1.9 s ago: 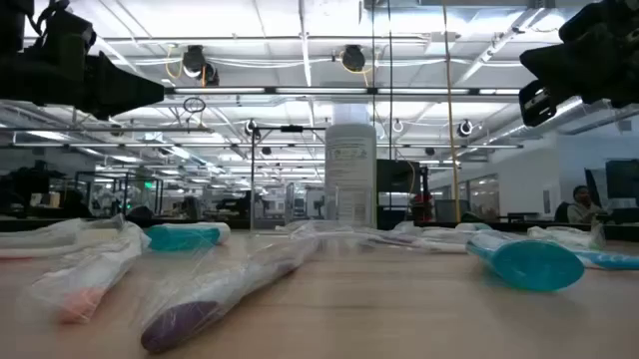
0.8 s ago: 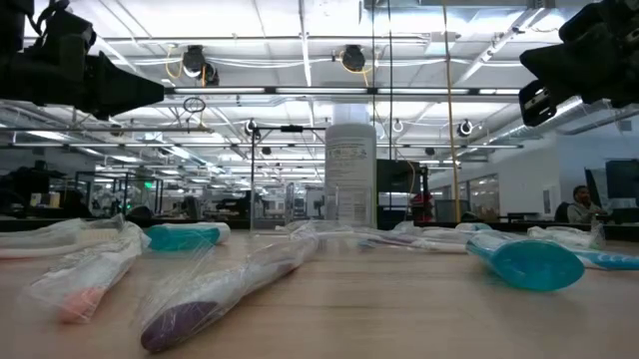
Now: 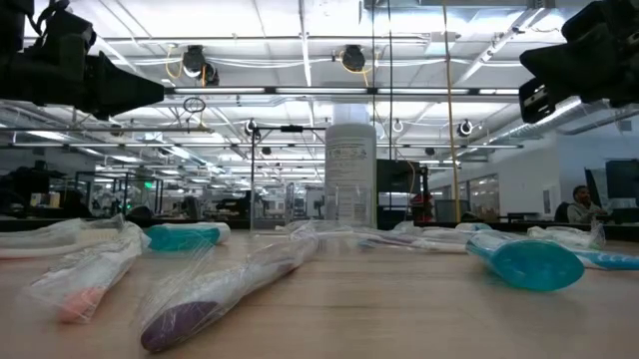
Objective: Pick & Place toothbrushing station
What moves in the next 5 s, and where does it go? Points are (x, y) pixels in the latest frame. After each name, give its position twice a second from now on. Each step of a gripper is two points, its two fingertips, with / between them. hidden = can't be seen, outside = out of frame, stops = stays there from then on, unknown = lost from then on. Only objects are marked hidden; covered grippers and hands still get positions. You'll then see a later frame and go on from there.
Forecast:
wrapped green and white toothbrush: hidden hidden hidden hidden hidden hidden hidden (172, 224) (165, 225) (157, 225) (152, 225)
robot's left gripper: (165, 96)/(164, 89) (164, 92)/(164, 85) (169, 47)/(169, 40) (174, 159)/(164, 169) (174, 219)/(155, 232) (205, 208)/(186, 222) (204, 202)/(186, 217) (185, 211)/(164, 226) (171, 210)/(148, 225) (172, 201)/(148, 216) (150, 224)/(122, 237)

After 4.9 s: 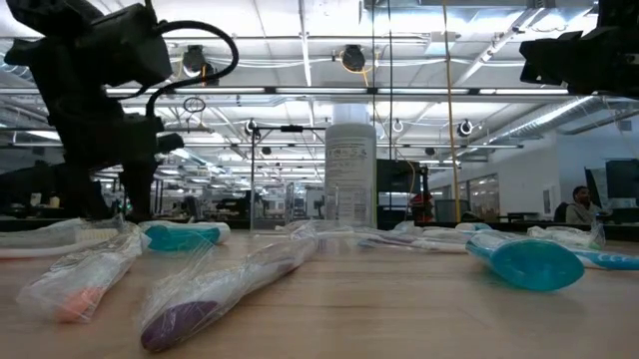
wrapped green and white toothbrush: (152, 225) (153, 225) (155, 225) (154, 226) (151, 223) (147, 208) (196, 177) (279, 135) (282, 147) (265, 172) (269, 175)
robot's left gripper: (148, 224)/(119, 237) (191, 205)/(172, 217) (196, 198)/(177, 214) (168, 215)/(141, 230) (165, 237)/(136, 251) (157, 243)/(156, 244) (258, 145)/(257, 146) (317, 65)/(318, 65) (289, 119)/(291, 119) (284, 125)/(286, 126) (273, 135)/(282, 138)

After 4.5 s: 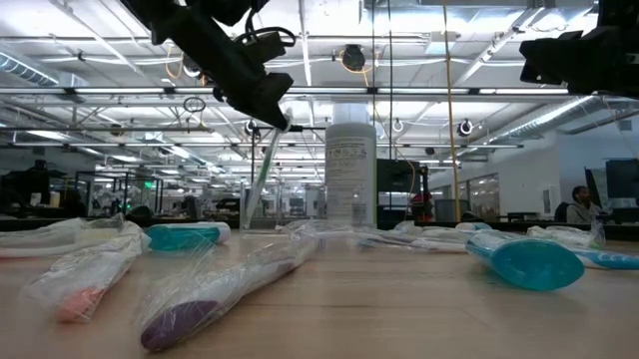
wrapped green and white toothbrush: (265, 172) (269, 175) (273, 178) stops
robot's left gripper: (284, 125)/(286, 126) (273, 135)/(282, 138) (243, 107)/(253, 108) (223, 84)/(232, 83) (225, 86)/(234, 83) (225, 86)/(234, 84) (232, 93)/(239, 84) (219, 158)/(227, 147) (206, 219)/(221, 215) (211, 222)/(226, 218) (210, 221)/(226, 217)
robot's right gripper: (525, 69)/(524, 69) (525, 69)/(524, 69) (525, 66)/(524, 66) (522, 44)/(522, 44) (496, 14)/(496, 14) (396, 102)/(396, 102) (386, 149)/(386, 149) stops

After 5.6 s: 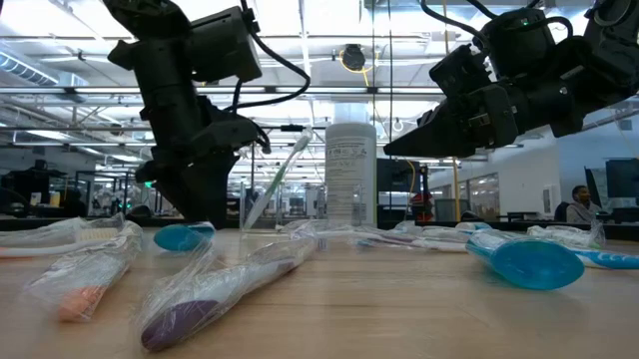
small teal mouthwash bottle: (184, 236) (180, 237) (181, 236) (181, 236) (181, 236) (183, 236) (209, 216) (250, 183) (292, 150) (303, 173) (301, 200)
robot's left gripper: (205, 230)/(221, 226) (188, 234)/(207, 231) (224, 212)/(231, 210) (223, 189)/(196, 191) (205, 219)/(171, 226) (204, 227)/(168, 235) (185, 240)/(164, 244) (274, 174)/(260, 184) (306, 121)/(297, 129) (297, 155)/(287, 161) (302, 150)/(289, 165)

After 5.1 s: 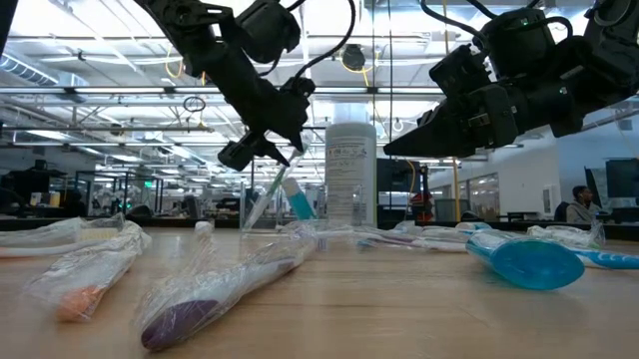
wrapped blue and white toothbrush: (389, 235) (389, 235) (389, 235) (389, 235) (389, 235) (389, 235) (389, 235) (389, 235) (388, 235) (379, 234) (364, 234)
robot's left gripper: (302, 149)/(291, 164) (304, 112)/(300, 123) (256, 53)/(257, 56) (197, 74)/(199, 73) (195, 78)/(198, 77) stops
robot's right gripper: (386, 149)/(386, 149) (385, 146)/(385, 146) (384, 143)/(383, 143) (383, 152)/(383, 152) (385, 158)/(388, 166) (410, 208)/(422, 220) (408, 205)/(421, 221) (407, 211)/(422, 227) (402, 211)/(417, 227) (400, 222)/(417, 237) (393, 240)/(401, 248)

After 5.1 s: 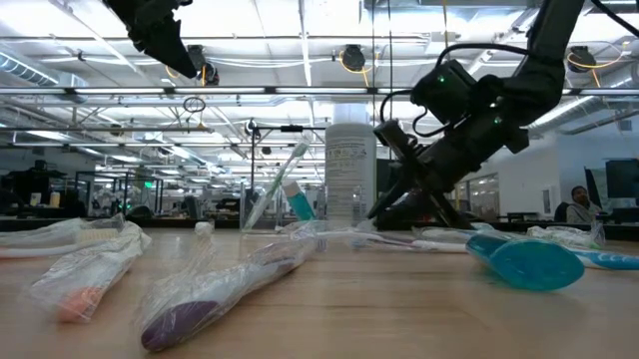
wrapped blue and white toothbrush: (360, 233) (352, 233) (351, 233) (351, 233) (348, 231) (344, 226) (331, 193) (316, 147) (318, 144) (313, 141) (313, 119)
robot's left gripper: (195, 78)/(197, 77) (195, 79)/(196, 77) (195, 79)/(197, 77) (195, 78)/(197, 77) (195, 78)/(197, 77) (195, 78)/(197, 77) (219, 54)/(220, 45) (295, 81)/(300, 70) (335, 97)/(336, 77) (351, 108)/(354, 79) (354, 98)/(356, 83)
robot's right gripper: (393, 237)/(396, 240) (348, 158)/(348, 158) (358, 203)/(354, 202) (372, 218)/(358, 209) (375, 250)/(359, 237) (373, 244)/(370, 242) (345, 178)/(342, 174) (334, 131)/(333, 128) (336, 130)/(334, 127) (328, 129)/(326, 126) (322, 118)/(320, 114)

